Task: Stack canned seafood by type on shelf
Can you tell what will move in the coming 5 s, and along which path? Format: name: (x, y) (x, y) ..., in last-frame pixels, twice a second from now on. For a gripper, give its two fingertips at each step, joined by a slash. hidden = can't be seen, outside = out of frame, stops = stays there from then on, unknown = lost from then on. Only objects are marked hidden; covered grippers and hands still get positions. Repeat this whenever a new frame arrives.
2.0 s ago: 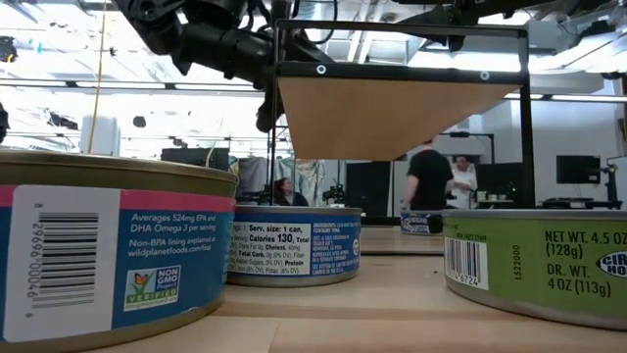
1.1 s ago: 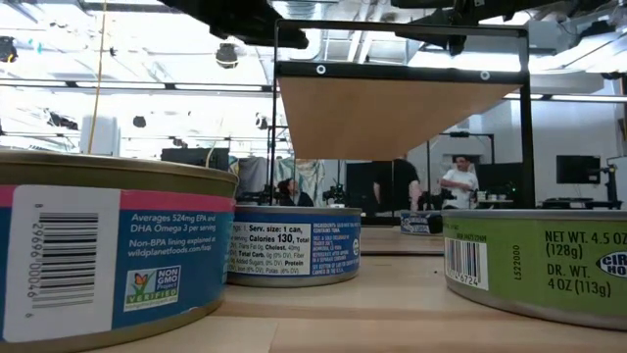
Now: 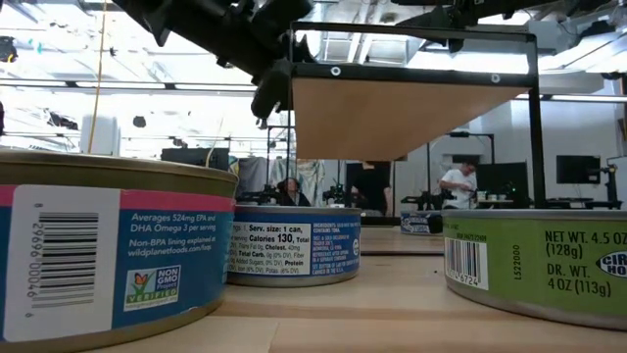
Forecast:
robot's left gripper: (337, 93)/(338, 114) (329, 81)/(335, 101) (313, 51)/(322, 64) (297, 39)/(290, 24) (279, 29)/(270, 16) (267, 58)/(266, 47) (289, 103)/(297, 101) (300, 127)/(307, 123) (308, 121)/(315, 117) (311, 114)/(319, 109) (312, 107)/(320, 102)
robot's right gripper: (392, 1)/(395, 29) (392, 1)/(395, 29) (400, 14)/(392, 40) (371, 79)/(376, 86) (369, 97)/(380, 100) (366, 89)/(378, 96) (372, 63)/(380, 79) (389, 67)/(396, 86) (397, 63)/(402, 84) (387, 45)/(394, 69) (386, 42)/(393, 67)

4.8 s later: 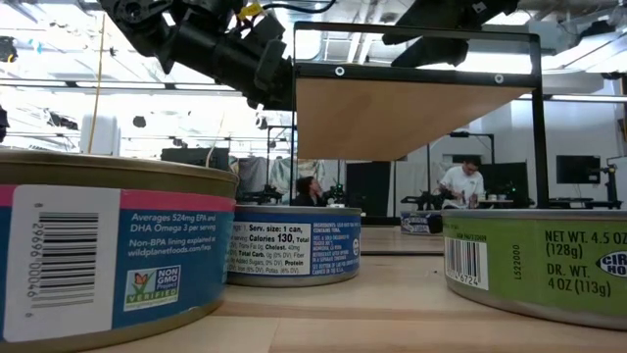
robot's left gripper: (312, 109)/(320, 104) (300, 61)/(295, 50) (179, 103)/(149, 78) (52, 155)/(12, 133) (48, 191)/(4, 187) (132, 182)/(117, 192) (149, 179)/(150, 182) (168, 194)/(171, 191) (169, 203)/(170, 202) (170, 209)/(170, 209) (150, 212)/(150, 212)
robot's right gripper: (385, 42)/(393, 67) (389, 44)/(395, 69) (413, 29)/(419, 52) (413, 1)/(419, 20) (406, 9)/(415, 25) (401, 6)/(411, 24) stops

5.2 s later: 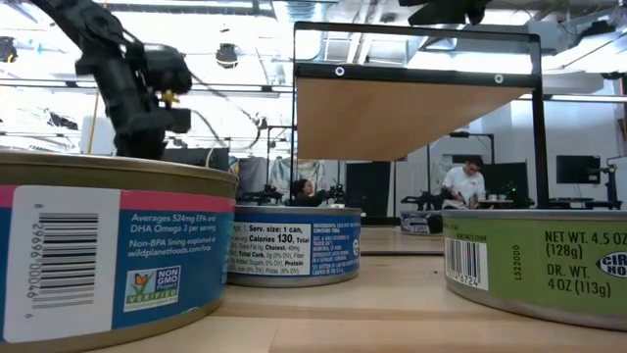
gold can with pink and blue label: hidden hidden hidden hidden hidden hidden hidden hidden hidden (233, 120) (248, 83)
robot's left gripper: (160, 191)/(160, 191) (168, 160)/(170, 161) (172, 157)/(190, 161) (177, 161)/(204, 164) (163, 161)/(200, 166) (161, 178)/(203, 177) (134, 202)/(178, 206) (149, 192)/(178, 198) (161, 199)/(180, 206) (196, 156)/(208, 166) (241, 63)/(243, 74)
robot's right gripper: (401, 3)/(410, 22) outside/(407, 19) (397, 8)/(406, 25) outside/(402, 9) outside/(400, 9) outside/(403, 1) outside outside outside outside/(425, 9) (439, 14)/(436, 38)

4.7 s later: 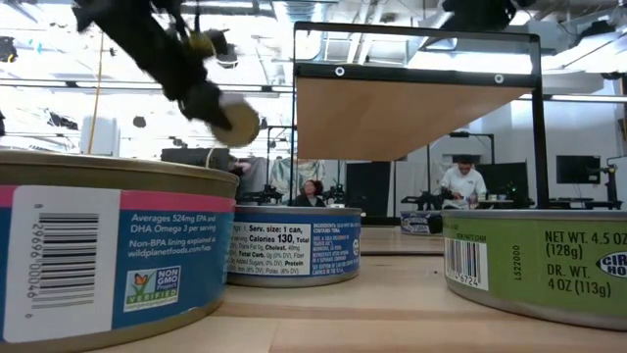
gold can with pink and blue label: (233, 120) (258, 59) (286, 13) (323, 33) (342, 45) (345, 48) (344, 49) (346, 51) stops
robot's left gripper: (223, 117)/(230, 127) (248, 47)/(251, 60) (273, 8)/(278, 20) (319, 36)/(319, 50) (338, 47)/(335, 63) (338, 48)/(335, 65) (344, 38)/(341, 58) (348, 35)/(346, 51) (353, 30)/(352, 43) (338, 30)/(327, 21) (316, 27)/(307, 15)
robot's right gripper: (444, 9)/(438, 33) (433, 19)/(433, 41) (412, 36)/(421, 52) (419, 37)/(427, 52) (424, 47)/(432, 61) (421, 40)/(428, 55) (420, 37)/(427, 53) (420, 37)/(427, 53) (420, 37)/(427, 53) (445, 71)/(451, 81) (467, 150)/(476, 152)

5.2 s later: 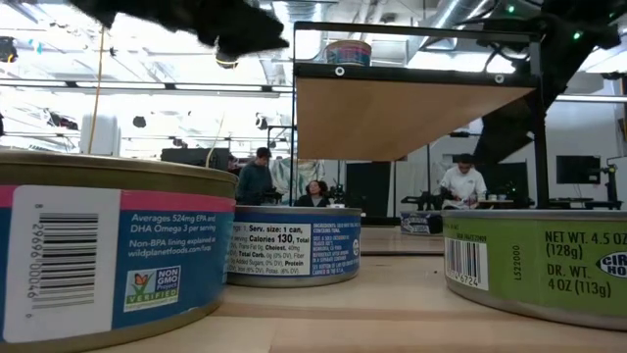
silver can with blue label: (423, 223) (423, 223) (425, 223) (460, 202) (442, 205) (427, 204) (424, 204) (428, 204) (455, 196) (460, 162) hidden
robot's left gripper: (290, 44)/(286, 31) (260, 93)/(263, 83) (255, 102)/(258, 93) (254, 103)/(257, 95) (254, 105)/(257, 96) (254, 105)/(256, 96) (255, 104)/(256, 95) (254, 106)/(256, 97) (253, 108)/(255, 99) (255, 104)/(257, 93) (255, 104)/(257, 93)
robot's right gripper: (470, 164)/(482, 166) (454, 200)/(468, 200) (455, 213)/(469, 209) (490, 230)/(501, 223) (486, 189)/(489, 187) (460, 177)/(453, 177) (438, 187)/(431, 190) (428, 206)/(424, 207) (479, 207)/(474, 209) (463, 161)/(466, 168) (448, 127)/(456, 134)

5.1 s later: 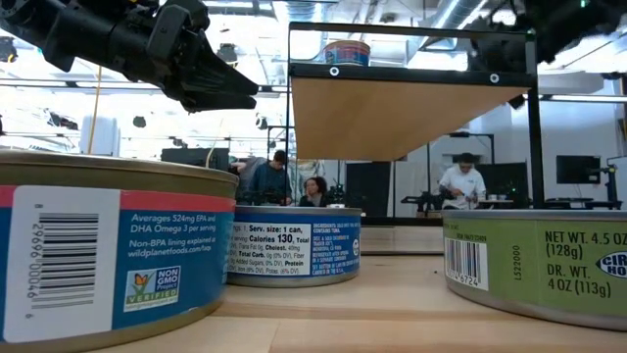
silver can with blue label: hidden (393, 53) (377, 62) (374, 71) (374, 71) (374, 71) (374, 71) (374, 70) (372, 70) (360, 45) (357, 40)
robot's left gripper: (255, 104)/(257, 93) (256, 100)/(258, 88) (270, 48)/(273, 57) (286, 46)/(286, 47) (286, 48)/(285, 48) (290, 48)/(282, 41) (294, 79)/(282, 66) (308, 95)/(306, 76) (335, 109)/(339, 96) (340, 89)/(347, 76) (331, 73)/(340, 63)
robot's right gripper: (441, 105)/(448, 113) (398, 47)/(400, 68) (378, 48)/(381, 70) (360, 61)/(363, 84) (359, 58)/(365, 94) (388, 25)/(385, 68) (416, 81)/(409, 100) (417, 83)/(408, 99) (399, 97)/(392, 110) (379, 34)/(375, 57) (374, 42)/(373, 61)

